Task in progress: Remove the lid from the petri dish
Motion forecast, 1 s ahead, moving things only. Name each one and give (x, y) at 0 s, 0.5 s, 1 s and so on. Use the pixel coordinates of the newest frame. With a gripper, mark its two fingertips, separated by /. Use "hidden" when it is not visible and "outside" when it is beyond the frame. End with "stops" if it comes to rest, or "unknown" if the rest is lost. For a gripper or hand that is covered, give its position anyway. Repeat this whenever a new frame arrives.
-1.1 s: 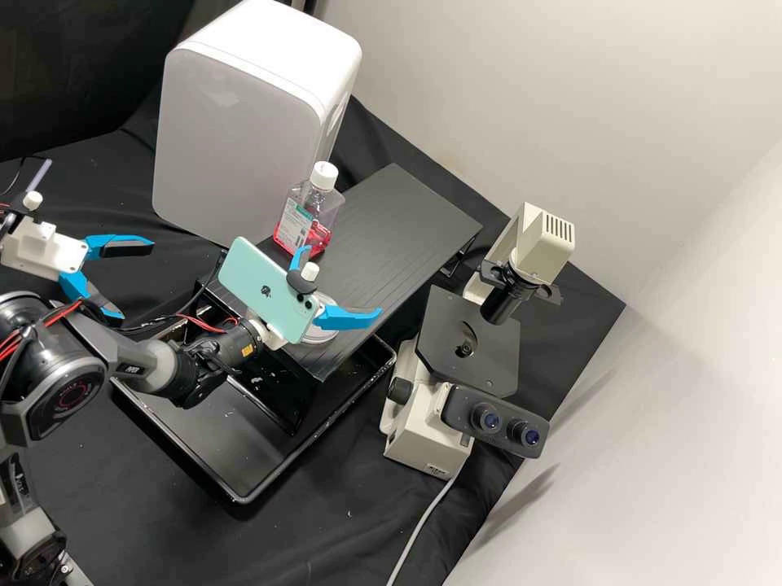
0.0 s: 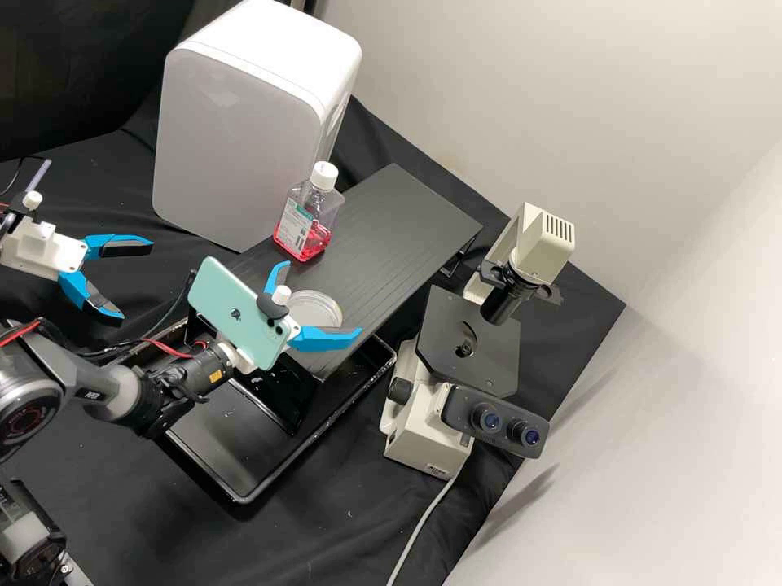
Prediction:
robot's right gripper: (354, 332)/(286, 267) (346, 349)/(281, 285) (341, 337)/(293, 292)

